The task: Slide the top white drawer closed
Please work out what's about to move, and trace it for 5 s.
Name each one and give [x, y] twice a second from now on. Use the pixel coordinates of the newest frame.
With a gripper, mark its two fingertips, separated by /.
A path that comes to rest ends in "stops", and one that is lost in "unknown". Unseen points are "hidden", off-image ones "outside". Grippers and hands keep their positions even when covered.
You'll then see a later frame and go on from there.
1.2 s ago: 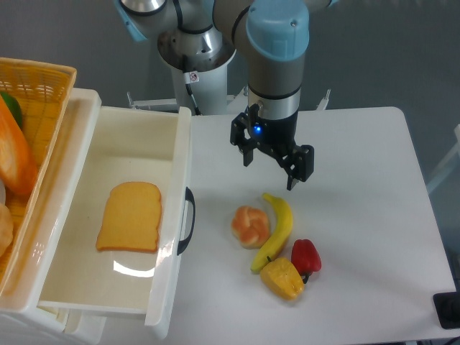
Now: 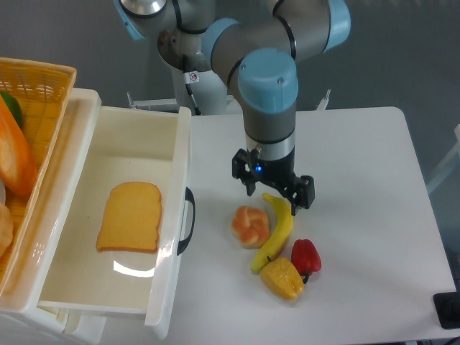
white drawer with black handle: [119, 216] [119, 216] [119, 216] [119, 216] [119, 216] [119, 216] [116, 216] [105, 217] [90, 216] [74, 214] [60, 211]
slice of toast bread: [130, 218] [130, 218] [130, 218] [130, 218] [130, 218] [130, 218] [127, 218] [114, 218] [96, 217] [78, 214] [63, 213]
gripper: [295, 209]/[253, 192] [290, 219]/[249, 204] [276, 224]/[235, 215] [256, 232]/[215, 225] [253, 235]/[212, 230] [249, 236]/[208, 230] [245, 234]/[204, 228] [235, 232]/[194, 224] [219, 233]/[177, 224] [200, 230]/[158, 218] [185, 230]/[143, 217]

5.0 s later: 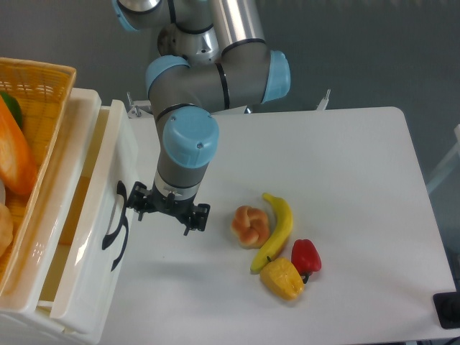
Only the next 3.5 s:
white drawer with black handle: [60, 211] [53, 210] [50, 210] stops
gripper: [185, 230]/[143, 217] [177, 230]/[136, 216] [175, 230]/[133, 215] [174, 230]/[132, 215] [172, 230]/[131, 215] [173, 230]/[131, 216] [206, 231]/[163, 219] [287, 215]/[245, 199]

